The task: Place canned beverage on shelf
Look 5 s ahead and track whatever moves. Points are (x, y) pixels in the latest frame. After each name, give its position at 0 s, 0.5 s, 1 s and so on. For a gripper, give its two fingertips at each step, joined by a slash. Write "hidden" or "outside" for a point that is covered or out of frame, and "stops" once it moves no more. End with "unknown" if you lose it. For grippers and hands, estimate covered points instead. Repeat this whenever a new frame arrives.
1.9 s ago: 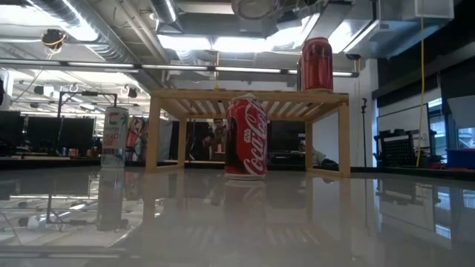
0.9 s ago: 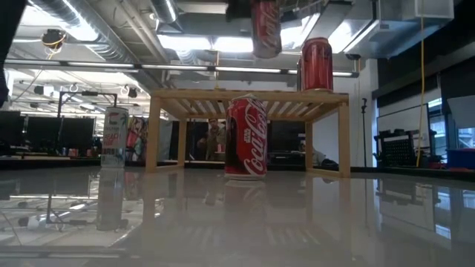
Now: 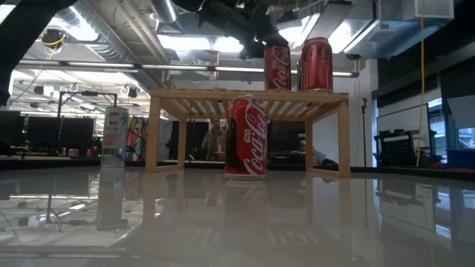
red Coca-Cola can: (246, 138) (246, 138) (246, 138) (246, 138) (246, 138) (246, 138) (246, 138) (247, 138) (250, 137) (253, 137) (260, 112)
robot's left gripper: (280, 55)/(286, 44) (283, 60)/(289, 49) (282, 64)/(289, 52) (281, 57)/(291, 43) (262, 11)/outside outside (190, 1)/outside (195, 56)/(193, 27) (216, 113)/(220, 103) (237, 136)/(236, 127) (241, 116)/(237, 97)
robot's right gripper: outside outside outside outside outside outside outside/(321, 17) (297, 31)/(303, 63) (274, 91)/(289, 106) (247, 117)/(268, 127) (247, 128)/(262, 133)

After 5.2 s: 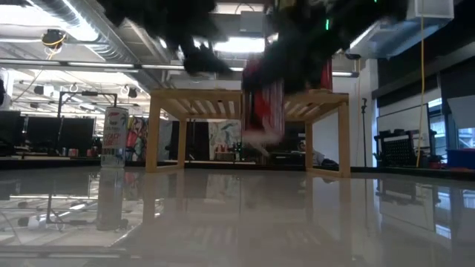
red Coca-Cola can: (263, 102) (265, 87) (268, 71) (268, 65) (260, 96) (251, 126) (243, 135) (242, 134) (243, 134) (243, 133) (258, 42)
robot's left gripper: (234, 74)/(229, 47) (210, 13)/outside (209, 16)/outside (209, 17)/outside (205, 14)/outside (199, 22)/outside (199, 32)/outside (217, 70)/(224, 36) (242, 112)/(257, 91) (244, 124)/(255, 109) (260, 25)/outside
robot's right gripper: (246, 89)/(261, 98) (253, 21)/(270, 31) (260, 45)/(278, 51) (253, 40)/(270, 49) (252, 58)/(270, 71) (233, 119)/(254, 126) (221, 122)/(250, 133) (263, 20)/(272, 51) outside/(297, 22) outside/(299, 22) outside

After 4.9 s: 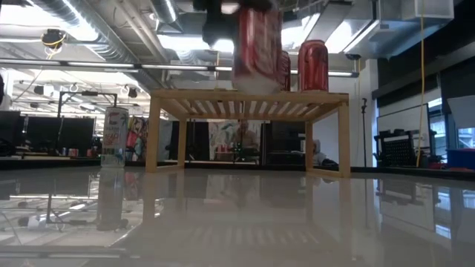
red Coca-Cola can: (258, 47) (258, 14) (267, 48) (273, 58) (277, 64) stops
robot's left gripper: (260, 39)/(267, 13) outside (268, 42)/(274, 26) (275, 55)/(282, 42) (276, 62)/(286, 46) (276, 54)/(286, 38) (262, 18)/outside outside outside outside outside

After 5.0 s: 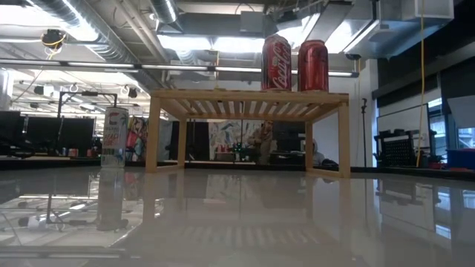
silver Diet Coke can: hidden hidden hidden (48, 24) (182, 32) (218, 56) (221, 25) (232, 16) (243, 6) (247, 17) (245, 40)
robot's left gripper: outside outside outside outside (183, 19)/(184, 2) (218, 55)/(222, 46) (216, 22)/(219, 4) outside outside (222, 12)/outside (240, 61)/(245, 50)
robot's right gripper: outside outside outside outside outside outside/(314, 11) outside outside outside outside (295, 23)/(295, 25)

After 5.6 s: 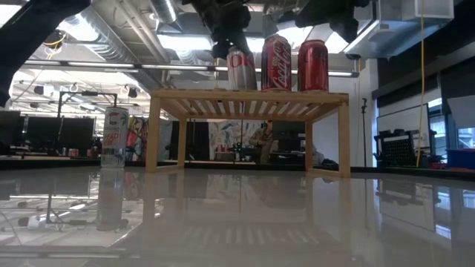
silver Diet Coke can: hidden hidden hidden hidden hidden hidden (472, 145) (468, 162) (468, 162) (465, 162) (444, 153)
robot's left gripper: (243, 65)/(248, 53) (235, 44)/(242, 30) outside outside (181, 3)/outside stops
robot's right gripper: (296, 25)/(297, 26) (322, 3)/(322, 4) (428, 27)/(428, 31) outside outside outside outside (474, 77)/outside (469, 111)/outside (470, 154)/outside (465, 177)/outside

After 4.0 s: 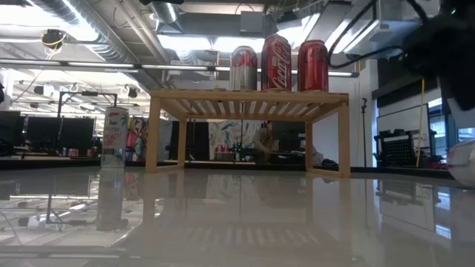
silver Diet Coke can: (468, 162) (465, 162) (444, 153) (349, 110) (260, 97) (216, 125) (214, 132) (216, 133) (215, 133) (215, 133) (217, 113)
robot's left gripper: (183, 1)/outside (184, 1)/outside (184, 1)/outside outside outside (131, 26)/outside (135, 34)/outside (173, 54)/(188, 15) (211, 91)/(236, 72) (208, 112)/(234, 98) (216, 105)/(226, 93)
robot's right gripper: (469, 111)/outside (470, 154)/outside (465, 177)/outside (386, 127)/(411, 138) (231, 70)/(248, 88) (197, 99)/(218, 114) (189, 96)/(217, 112) (242, 11)/(256, 43) outside/(298, 26) (296, 2)/(301, 35) (300, 1)/(303, 35)

